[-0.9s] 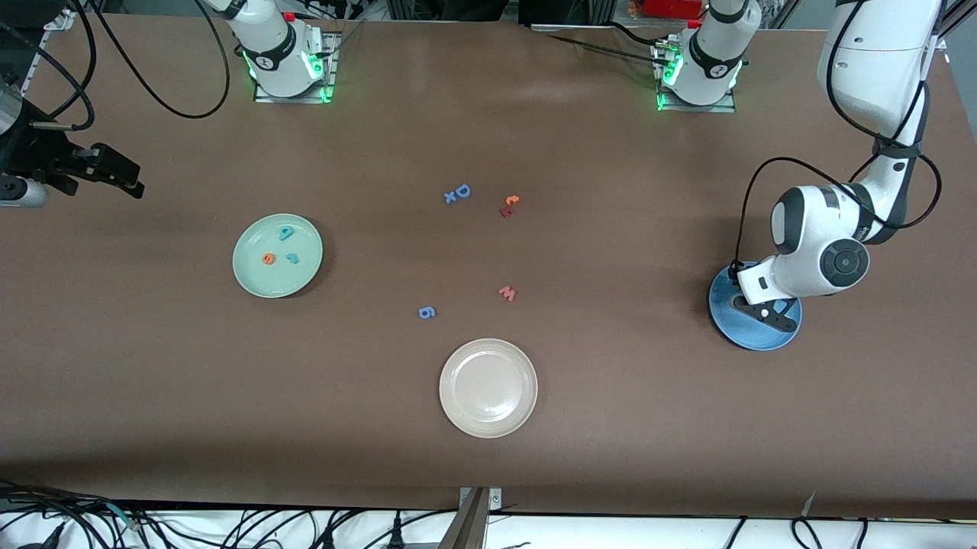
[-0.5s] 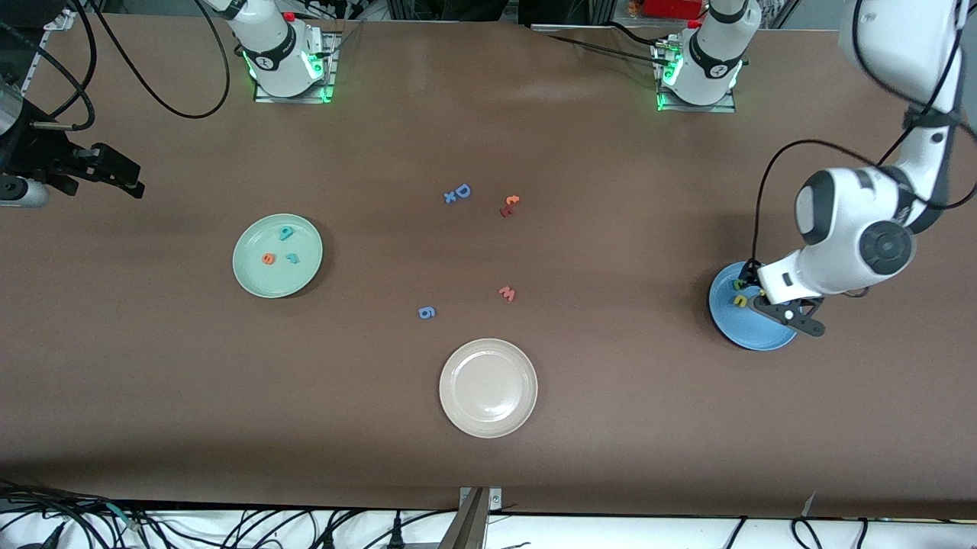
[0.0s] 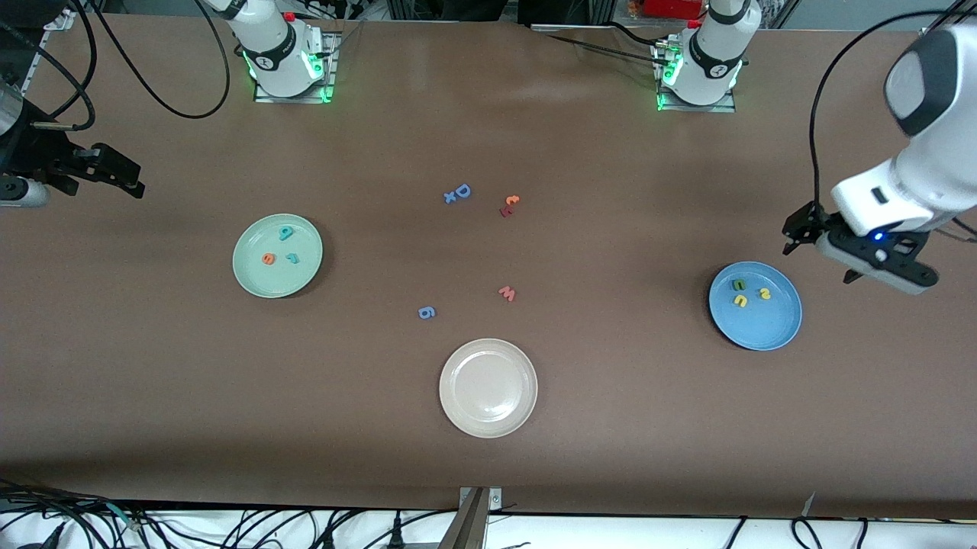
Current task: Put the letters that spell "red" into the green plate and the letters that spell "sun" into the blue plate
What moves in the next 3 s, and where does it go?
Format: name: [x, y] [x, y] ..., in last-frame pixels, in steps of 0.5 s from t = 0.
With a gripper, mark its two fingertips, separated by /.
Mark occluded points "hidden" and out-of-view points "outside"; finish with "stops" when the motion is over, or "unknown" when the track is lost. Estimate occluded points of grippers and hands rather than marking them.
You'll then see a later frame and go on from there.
robot's left gripper: [788, 251]/[844, 277] [818, 234]/[886, 256] [821, 222]/[889, 243] [827, 197]/[897, 215] [814, 160]/[877, 169] [810, 149]/[872, 156] [814, 153]/[875, 160]

